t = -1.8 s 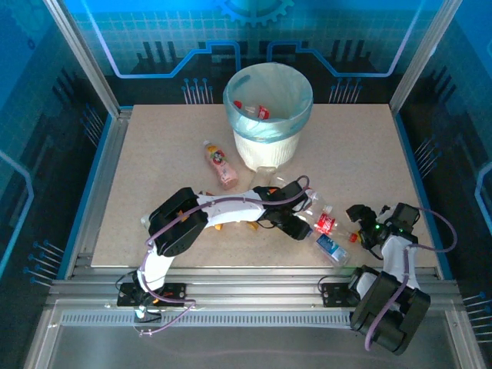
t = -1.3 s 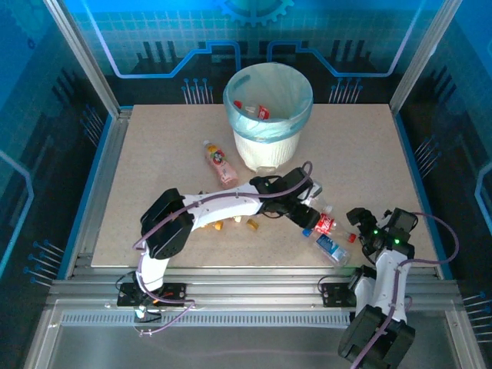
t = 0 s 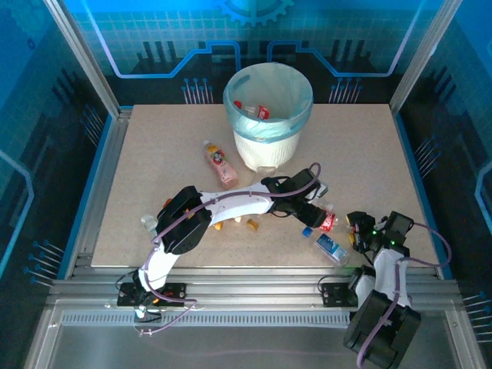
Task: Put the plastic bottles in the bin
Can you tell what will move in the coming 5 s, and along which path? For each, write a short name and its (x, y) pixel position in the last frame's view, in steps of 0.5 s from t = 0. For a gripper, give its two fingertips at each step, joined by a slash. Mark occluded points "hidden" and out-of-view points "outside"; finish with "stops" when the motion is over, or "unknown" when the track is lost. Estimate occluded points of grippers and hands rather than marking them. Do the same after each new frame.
clear cola bottle with red label: (324, 220) (325, 216) (326, 204) (317, 180) (272, 119) (263, 108) (264, 111) (266, 113) (268, 115) stops
robot's left gripper: (304, 209)/(319, 220) (304, 209)/(319, 220) (305, 188)/(322, 201) (263, 168)/(282, 184) (200, 126)/(224, 134) (198, 125)/(222, 133) (209, 133)/(232, 142) (212, 137)/(235, 145) (212, 137)/(234, 145) (208, 135)/(231, 144) (212, 169)/(232, 181)
robot's right gripper: (348, 217)/(349, 231) (352, 216)/(353, 223) (359, 203)/(360, 209) (359, 168)/(362, 174) (317, 92)/(325, 94) (269, 28)/(280, 26) (279, 60)/(288, 57) (276, 98)/(283, 94) (265, 107)/(282, 101) (271, 73)/(298, 67) (267, 153)/(289, 144)

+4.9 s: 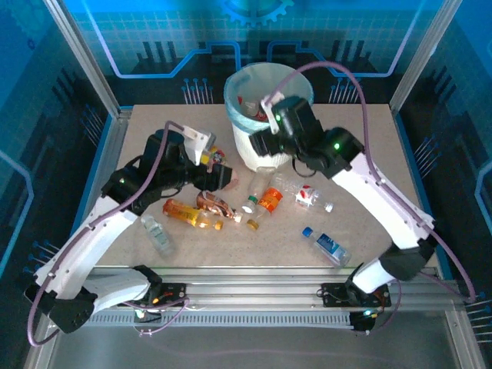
water bottle with red and white label: (301, 194) (301, 194) (301, 194) (301, 194) (302, 194) (303, 195) (303, 195) (303, 195) (304, 195) (309, 188) (322, 176)
robot's left gripper: (209, 159)/(231, 170) (239, 191)/(257, 204) (283, 188)/(299, 202) (286, 180)/(302, 190) (288, 180)/(304, 189) (289, 181)/(305, 189) (289, 181)/(305, 189) (289, 181)/(305, 189) (289, 181)/(305, 189) (289, 180)/(306, 188) (289, 148)/(306, 160)
robot's right gripper: (258, 135)/(282, 124) (324, 178)/(343, 182) (334, 202)/(346, 214) (331, 201)/(339, 215) (331, 197)/(336, 213) (334, 197)/(335, 213) (333, 198)/(333, 212) (331, 198)/(329, 212) (331, 199)/(329, 210) (338, 194)/(336, 201) (362, 176)/(362, 183)

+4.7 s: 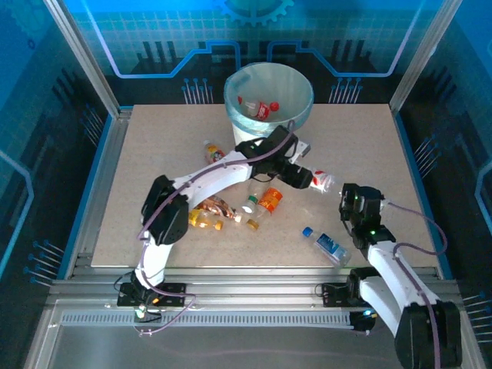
clear cola bottle with red label: (270, 116) (270, 116) (270, 116) (270, 116) (270, 116) hidden (286, 118) (286, 118) hidden hidden hidden
water bottle with red and white label: (316, 180) (326, 173) (317, 169) (277, 155) (254, 101) (244, 91) hidden hidden (258, 108) (263, 112) (264, 113)
robot's left gripper: (291, 172)/(307, 181) (279, 140)/(296, 154) (222, 129)/(243, 138) (213, 123)/(235, 130) (204, 107)/(228, 114) (206, 109)/(230, 115) (209, 115)/(233, 121) (212, 119)/(235, 125) (204, 122)/(226, 125) stops
robot's right gripper: (346, 186)/(345, 193) (369, 170)/(371, 177) (355, 153)/(362, 157) (298, 128)/(309, 128) (271, 58)/(284, 55) (237, 64)/(247, 59) (240, 88)/(247, 83) (237, 99)/(244, 94) (241, 95)/(248, 91) (264, 95)/(271, 93) (257, 105)/(268, 103)

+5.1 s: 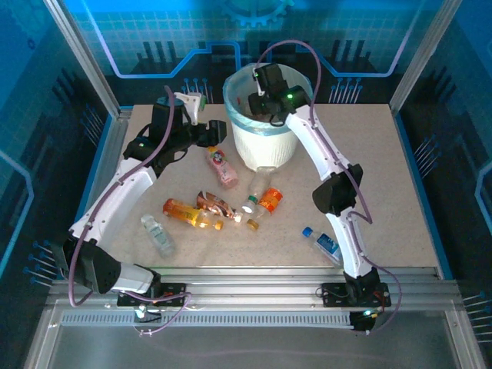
water bottle with blue label: (328, 246) (328, 246) (328, 246) (328, 246) (328, 246) (328, 246) (328, 244) (321, 227) (300, 180) (284, 103) (284, 101)
robot's left gripper: (201, 123)/(223, 126) (217, 122)/(240, 129) (252, 196)/(266, 216) (254, 225)/(265, 247) (253, 225)/(263, 247) (254, 223)/(264, 246) (254, 222)/(264, 245) (252, 204)/(265, 227) (226, 146)/(251, 165) (210, 110)/(239, 122) (216, 107)/(244, 119)
robot's right gripper: (255, 103)/(269, 100) (284, 86)/(305, 82) (299, 195)/(315, 186) (299, 222)/(313, 213) (297, 231)/(313, 221) (301, 235)/(314, 228) (306, 230)/(313, 226) (304, 210)/(311, 207) (289, 165)/(297, 162) (271, 66)/(280, 64) (270, 74)/(277, 72)

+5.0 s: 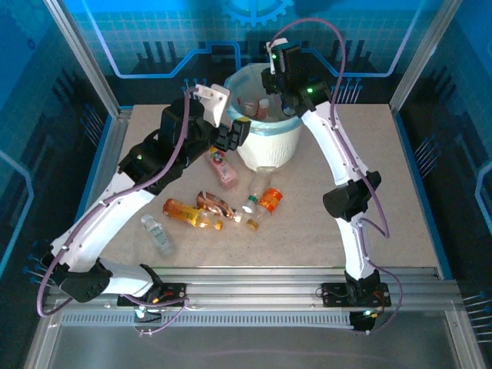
clear bottle with pale green label: (158, 235) (158, 235) (158, 235) (158, 235) (158, 235) (158, 235) (158, 235) (156, 235) (153, 235) (149, 233) (148, 231)
robot's left gripper: (216, 107)/(244, 119) (217, 112)/(243, 124) (215, 113)/(241, 123) (210, 116)/(237, 127) (189, 160)/(216, 167) (163, 194)/(191, 195) (105, 199)/(138, 190) (92, 198)/(124, 187) (94, 194)/(127, 184) (96, 193)/(129, 183) (101, 191)/(134, 182)
robot's right gripper: (270, 74)/(278, 72) (274, 89)/(280, 87) (272, 94)/(281, 92) (272, 74)/(290, 72) (225, 135)/(241, 124) (204, 207)/(218, 196) (161, 236)/(176, 221) (158, 259)/(172, 243) (157, 255)/(172, 238) (148, 255)/(168, 234) (150, 250)/(170, 231)

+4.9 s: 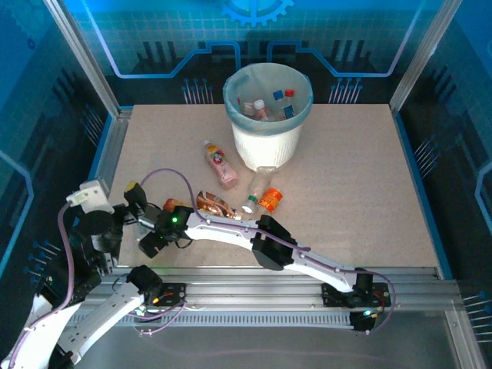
clear bottle with pale green label: (148, 231) hidden hidden hidden hidden (199, 197) (225, 188) (248, 180) (237, 184) (239, 169) (256, 98)
robot's left gripper: (100, 192)/(133, 182) (98, 187)/(132, 180) (94, 185)/(130, 178) (94, 185)/(130, 178) (101, 174)/(137, 169) (140, 148)/(173, 151) (208, 165)/(228, 167) (225, 162)/(236, 161) (219, 162)/(228, 161) (219, 148)/(227, 148) (239, 71)/(251, 71)
robot's right gripper: (149, 248)/(169, 230) (142, 253)/(163, 232) (133, 239)/(155, 220) (141, 238)/(160, 224) (144, 236)/(156, 225) (179, 220)/(193, 208) (249, 200)/(263, 190) (243, 205)/(255, 192) (234, 209)/(244, 196) (234, 202)/(254, 181) (280, 165)/(310, 155)

